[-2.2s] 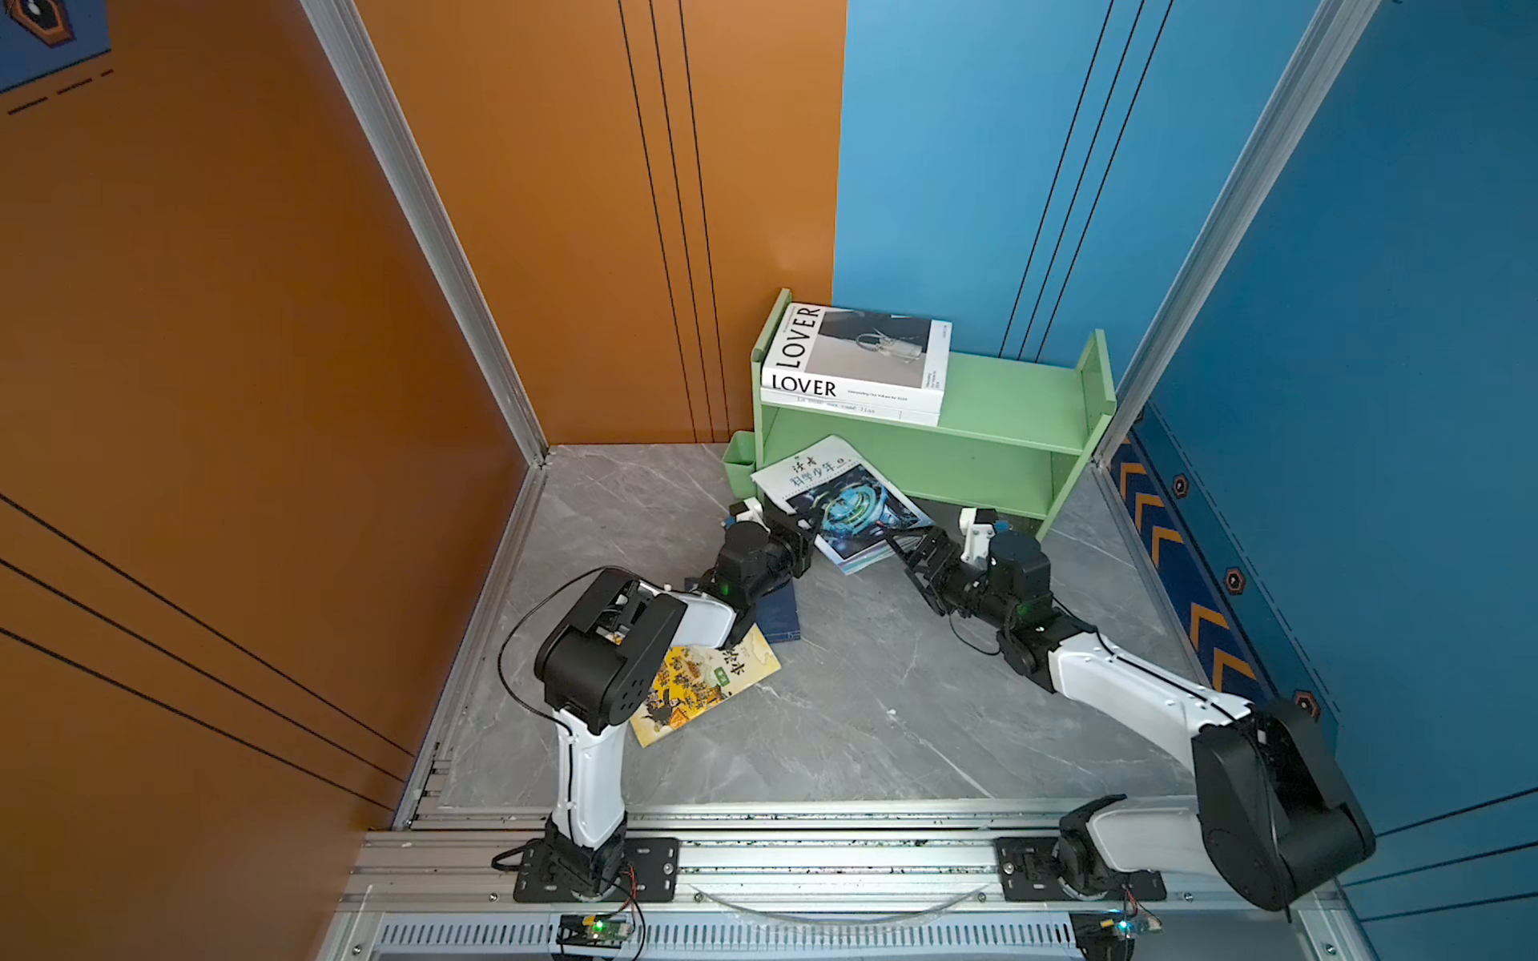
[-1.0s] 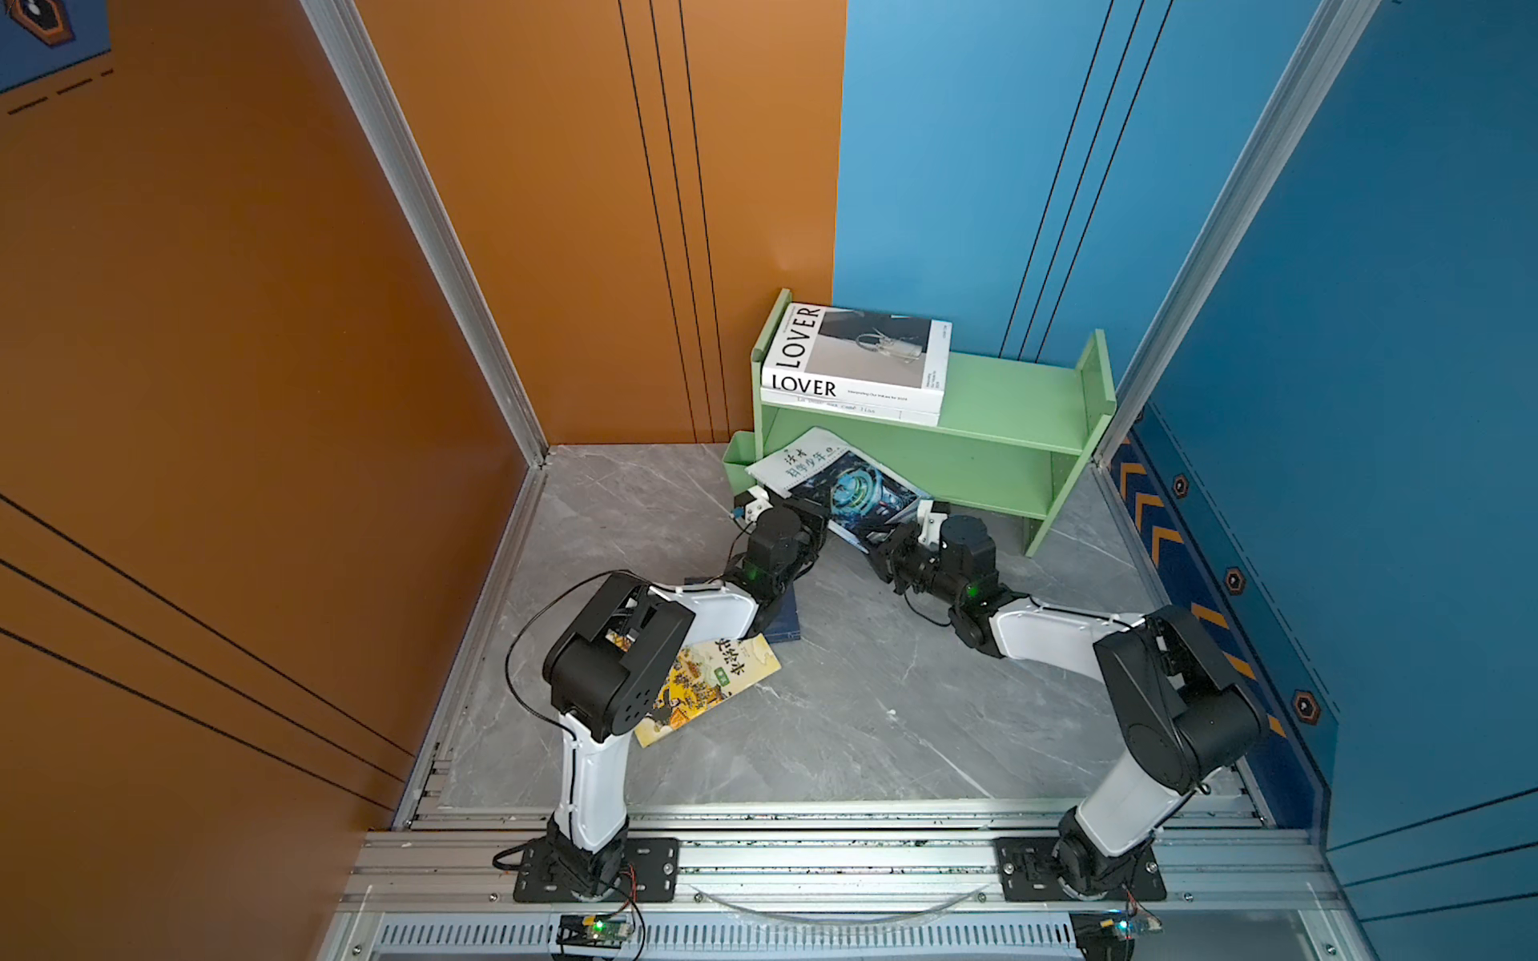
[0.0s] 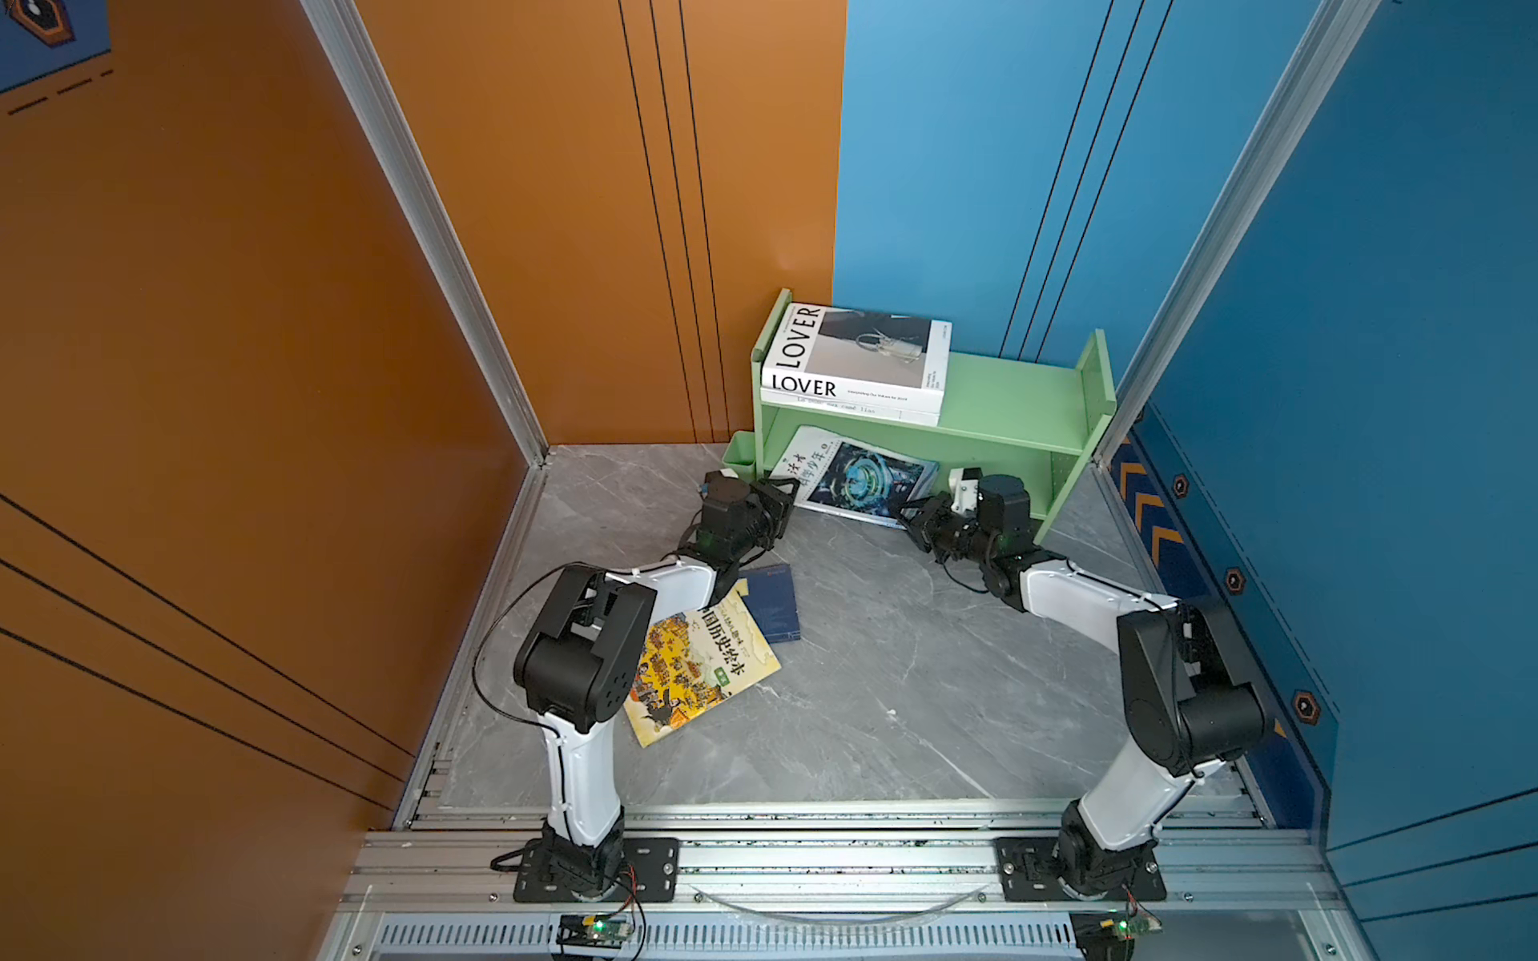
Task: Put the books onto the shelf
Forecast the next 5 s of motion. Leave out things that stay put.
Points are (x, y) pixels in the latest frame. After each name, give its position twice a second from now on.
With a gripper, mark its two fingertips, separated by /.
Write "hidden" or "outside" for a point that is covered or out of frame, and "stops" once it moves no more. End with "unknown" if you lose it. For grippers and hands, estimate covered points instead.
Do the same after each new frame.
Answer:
white book with blue swirl cover: (853, 476) (848, 461) (861, 455) (855, 448) stops
robot's left gripper: (793, 499)/(799, 482) (801, 470)/(802, 469) (812, 463)/(812, 461) (809, 460)/(809, 458) (807, 459)/(808, 457) (807, 457)/(807, 456) (805, 460)/(807, 450) (787, 464)/(792, 442) (764, 489)/(772, 466) stops
robot's right gripper: (891, 508)/(893, 513) (890, 485)/(896, 499) (889, 483)/(900, 507) (895, 487)/(902, 503) stops

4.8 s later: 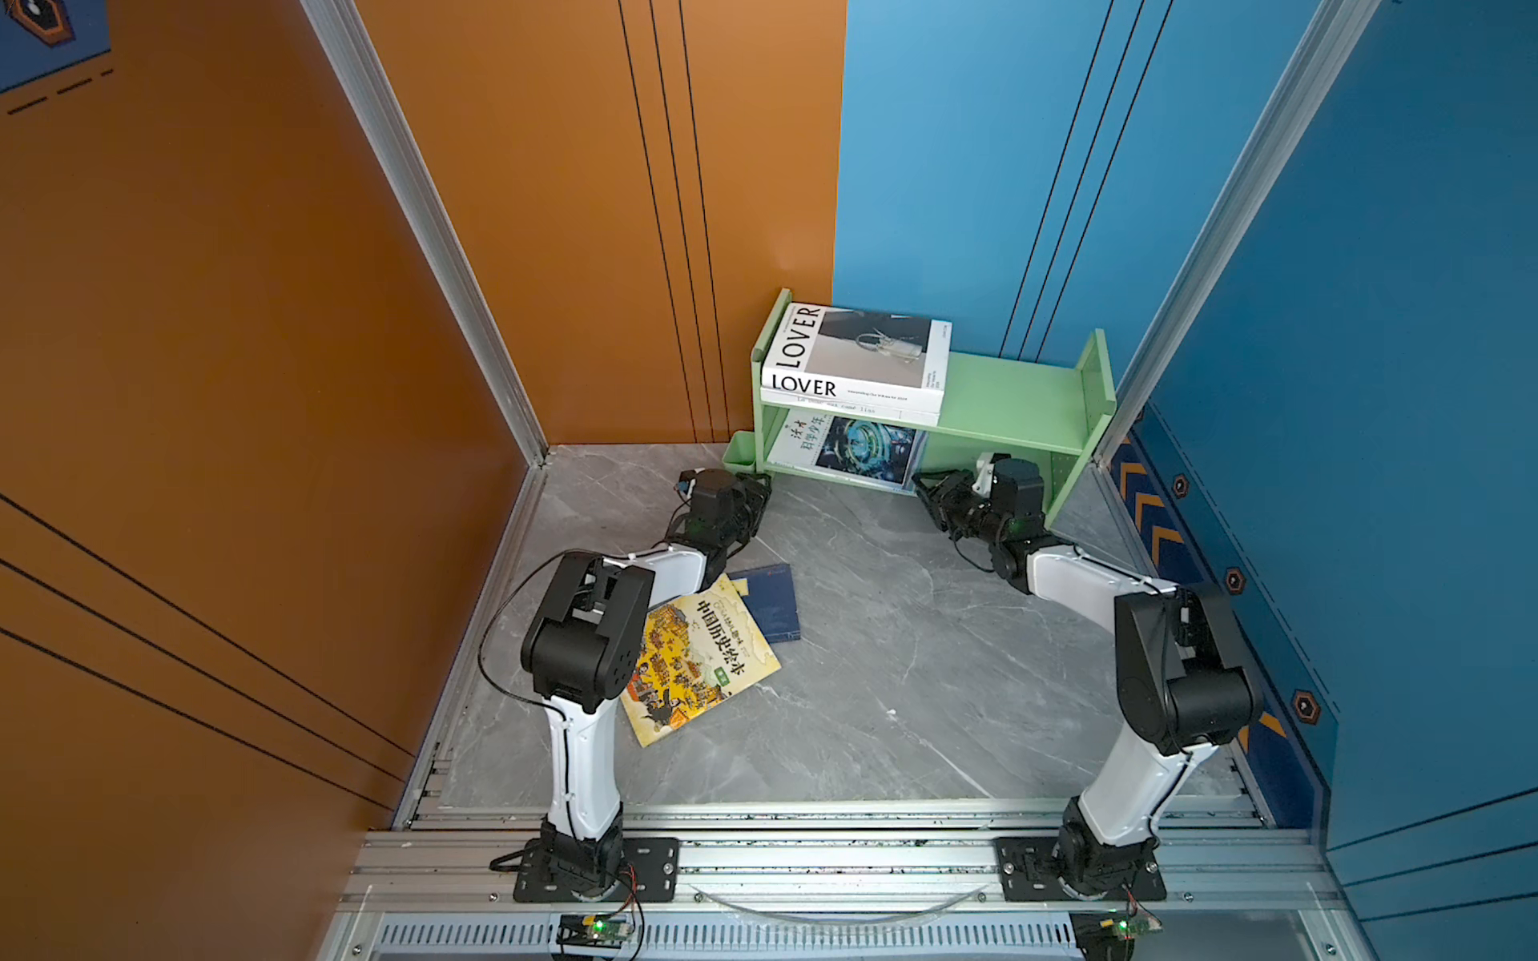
robot's left gripper: (761, 500)/(769, 477) (760, 507)/(768, 483) (757, 505)/(765, 482) (750, 510)/(758, 486) (750, 512)/(758, 489) (745, 528)/(753, 504) (736, 532)/(746, 508) (674, 543)/(707, 509) (617, 671)/(665, 634) (614, 720)/(662, 681) (631, 722)/(673, 681)
robot's right gripper: (914, 476)/(918, 490) (895, 484)/(902, 497) (879, 490)/(890, 501) (877, 488)/(888, 498) (886, 484)/(896, 495) (889, 485)/(898, 495) (889, 484)/(902, 497) (862, 506)/(892, 526) (789, 577)/(832, 583) (746, 630)/(789, 626) (722, 633)/(759, 629)

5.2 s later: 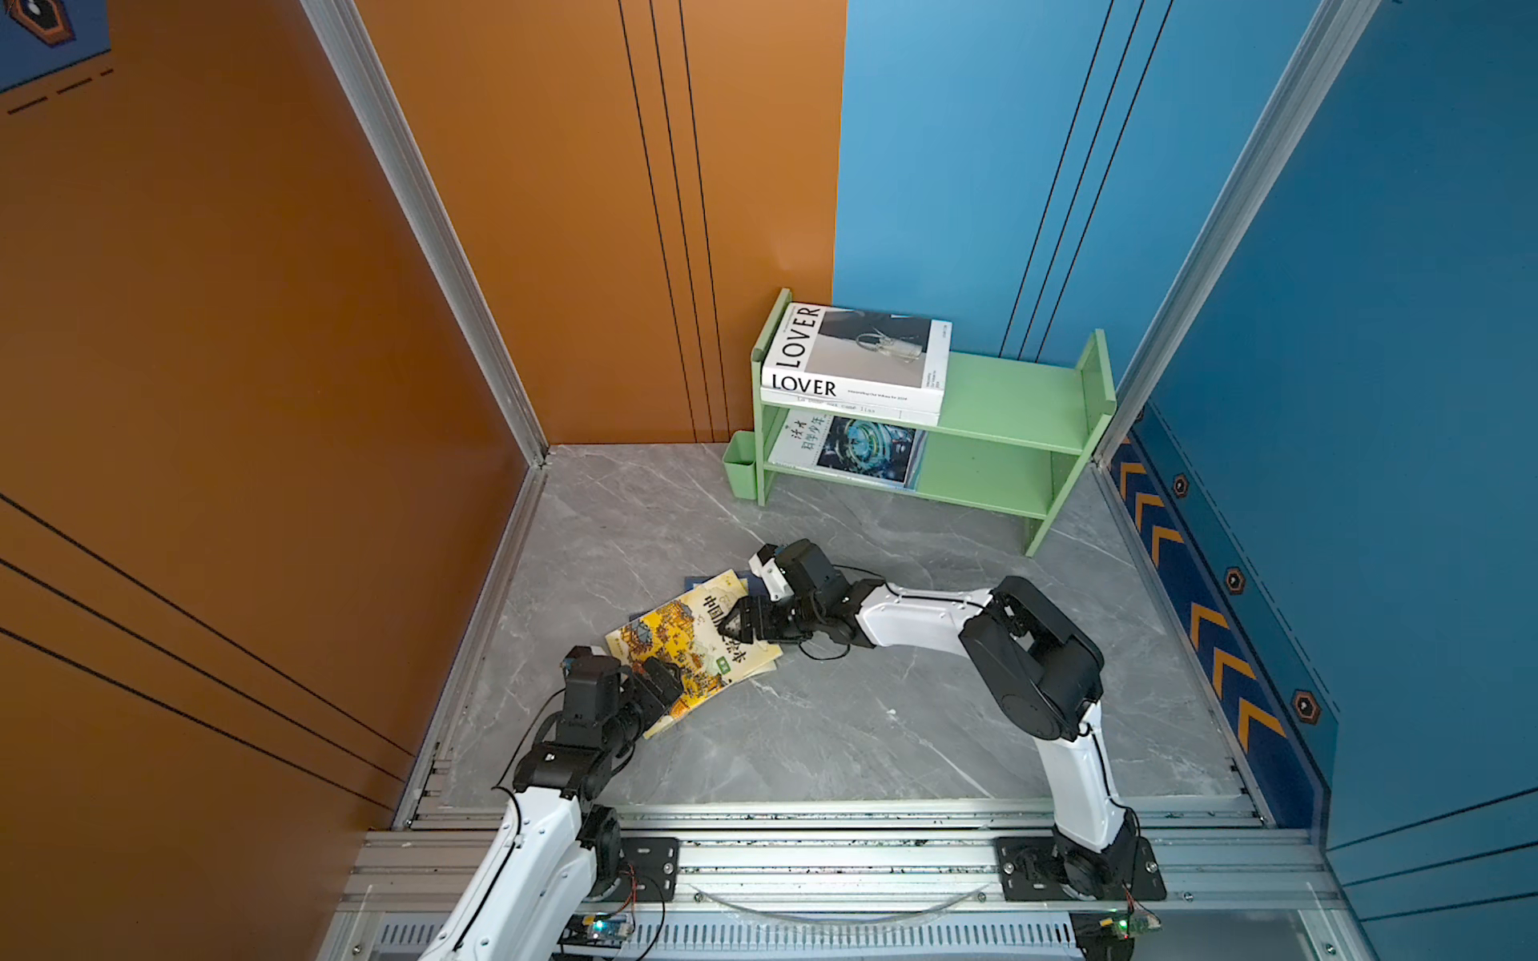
yellow illustrated book: (692, 651) (697, 636) (699, 632) (767, 606) (835, 579) (862, 573) (870, 569) (857, 570) (812, 584) (759, 567) (772, 570)
robot's left gripper: (640, 714)/(678, 672) (653, 700)/(688, 660) (656, 696)/(691, 656) (647, 637)/(685, 601) (733, 562)/(778, 557) (814, 525)/(844, 529) (835, 524)/(843, 526) (841, 536)/(841, 536) (786, 561)/(787, 560) (738, 551)/(739, 550) (758, 551)/(758, 549)
robot's right gripper: (720, 630)/(752, 631) (737, 607)/(751, 614) (741, 605)/(750, 609) (772, 587)/(774, 588) (854, 550)/(857, 551) (889, 551)/(890, 551) (913, 530)/(914, 530) (903, 502)/(906, 505) (890, 531)/(910, 553) (872, 573)/(896, 610) (830, 586)/(846, 623)

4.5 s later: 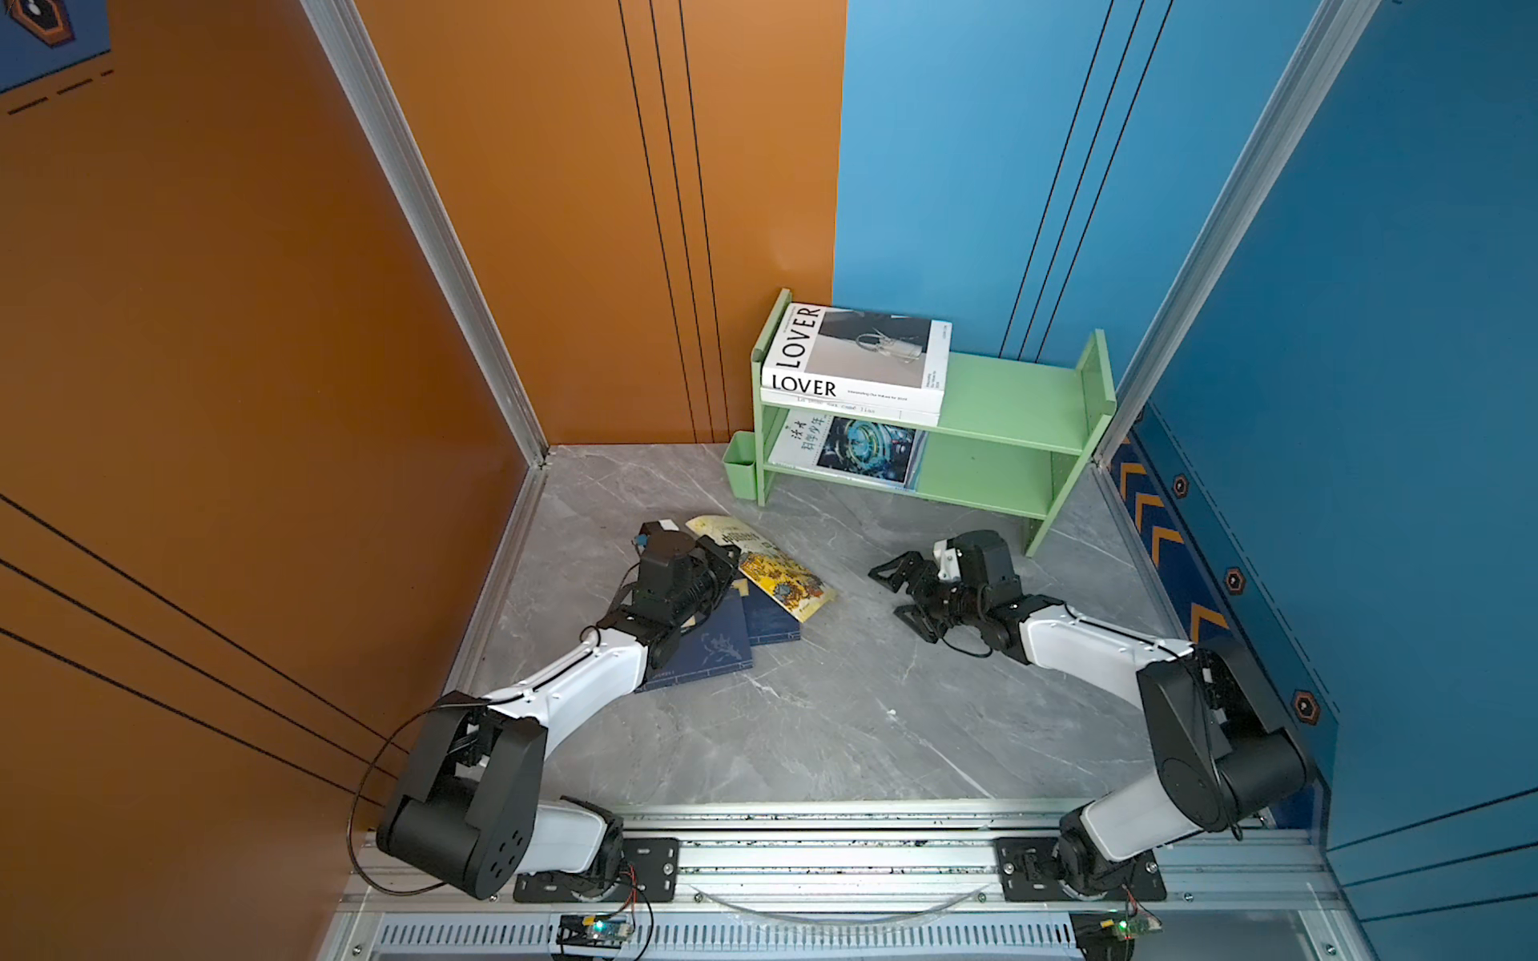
yellow illustrated book: (759, 567) (772, 570) (779, 573) (792, 555) (818, 521) (834, 494) (838, 476) (835, 465) (836, 464) (843, 460) (850, 457)
robot's left gripper: (738, 551)/(739, 550) (758, 551)/(758, 549) (747, 581)/(747, 579) (753, 548)/(754, 547) (785, 515)/(786, 515) (800, 492)/(801, 491) (803, 486)/(804, 485) (802, 467)/(803, 465) stops
robot's right gripper: (872, 573)/(896, 610) (830, 586)/(846, 623) (829, 576)/(830, 579) (833, 549)/(834, 550) (864, 522)/(865, 523) (878, 495)/(879, 497) (898, 460)/(904, 469) (905, 459)/(918, 480) (896, 492)/(910, 516) (875, 504)/(882, 521) (875, 499)/(875, 501)

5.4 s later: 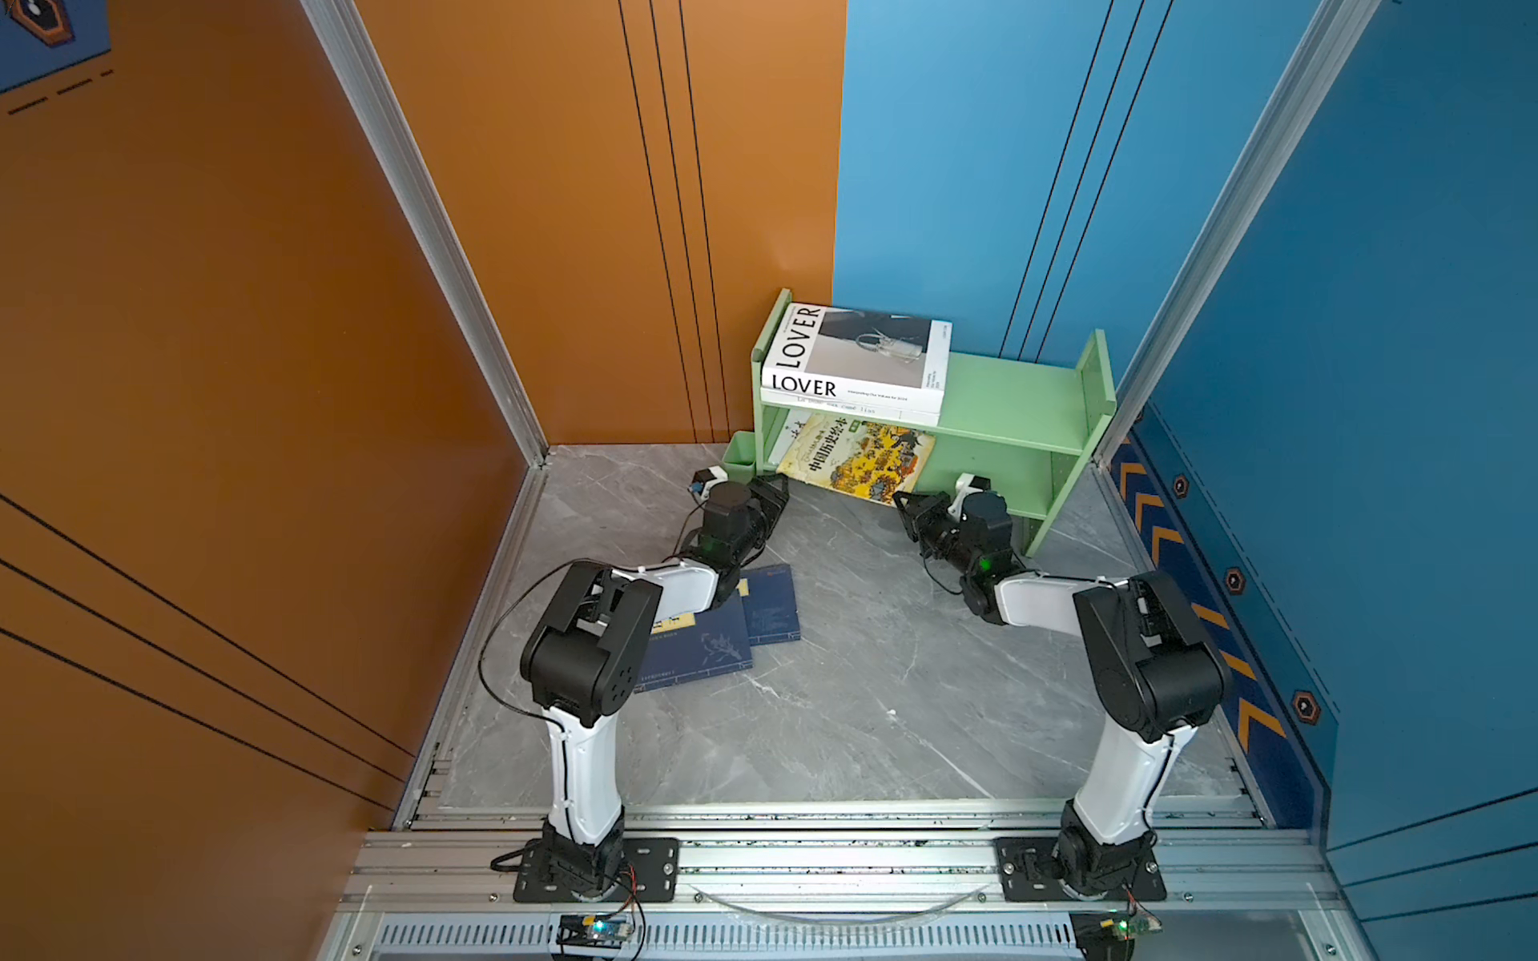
robot's left gripper: (775, 499)/(786, 477) (806, 500)/(814, 481) (814, 484)/(818, 470) (818, 476)/(819, 468) (820, 465)/(820, 465) (820, 453)/(820, 452) (828, 455)/(828, 454) stops
robot's right gripper: (895, 495)/(896, 496) (893, 480)/(894, 482) (893, 478)/(894, 479) (892, 479)/(892, 480) (892, 475)/(893, 480) (917, 464)/(923, 487) (926, 470)/(934, 492) (925, 470)/(932, 492) (925, 470)/(932, 493) (920, 469)/(927, 492) (902, 458)/(909, 479)

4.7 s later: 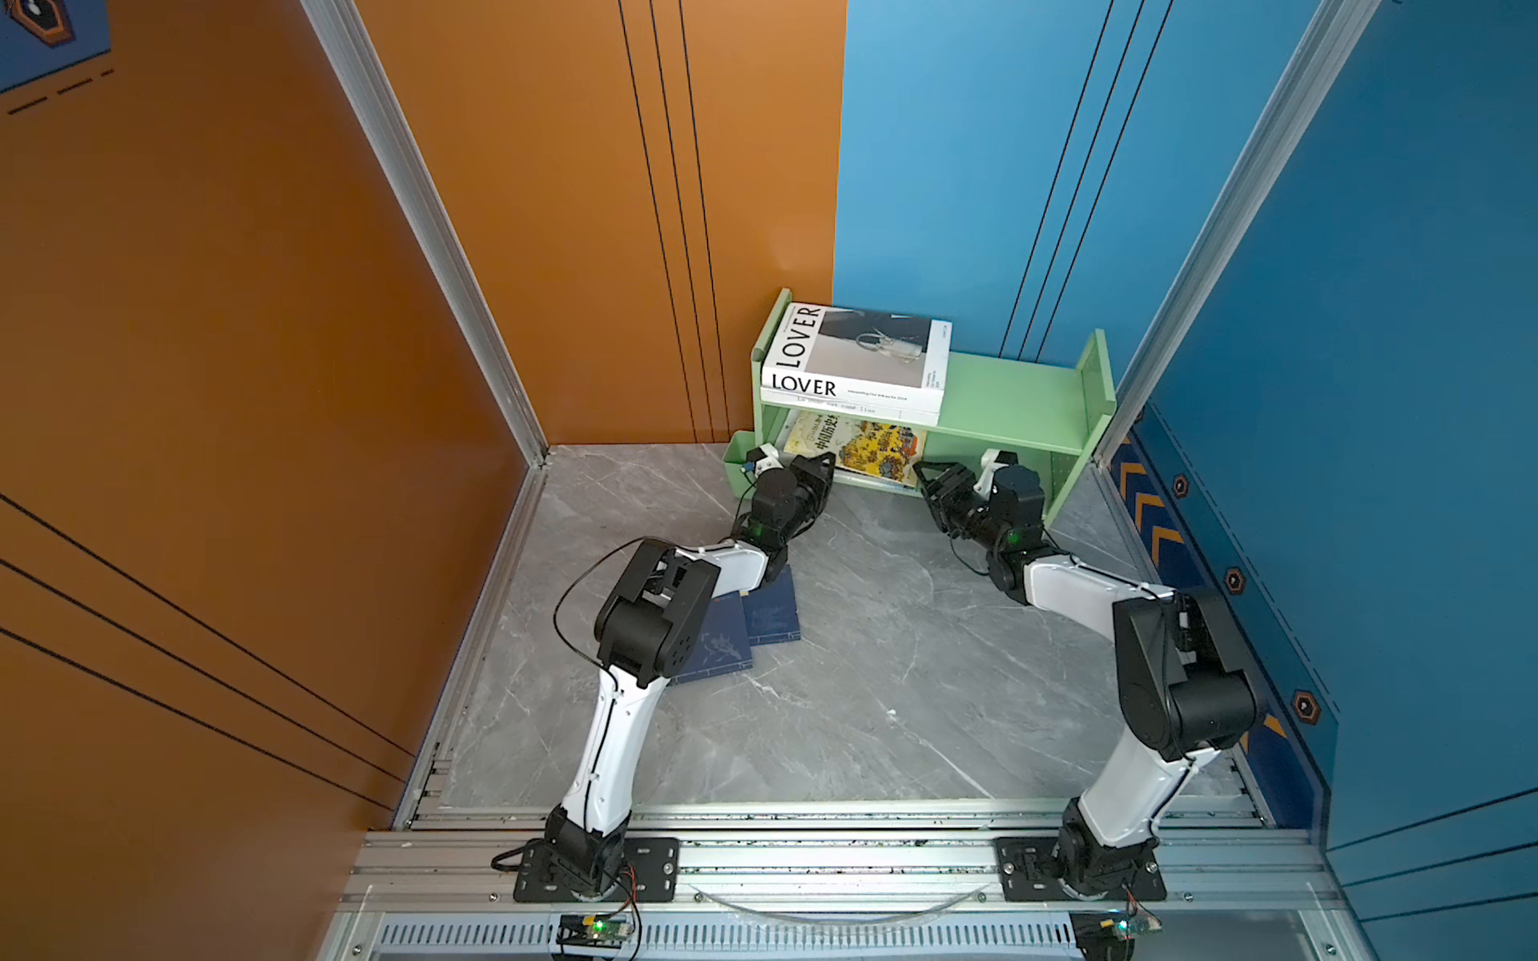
robot's left gripper: (834, 456)/(835, 455) (834, 456)/(834, 455) (834, 457)/(834, 456) (833, 458)/(834, 456) (832, 463)/(835, 453) (810, 463)/(816, 441) (785, 466)/(794, 443) (767, 473)/(783, 450) (698, 511)/(721, 487) (637, 628)/(671, 590) (646, 703)/(673, 653)
robot's right gripper: (916, 465)/(923, 487) (902, 453)/(909, 474) (897, 458)/(904, 479) (898, 454)/(906, 476) (899, 462)/(910, 483) (901, 462)/(912, 483) (901, 462)/(912, 483) (903, 461)/(917, 482) (910, 464)/(928, 483) (805, 530)/(835, 537) (700, 591)/(738, 587)

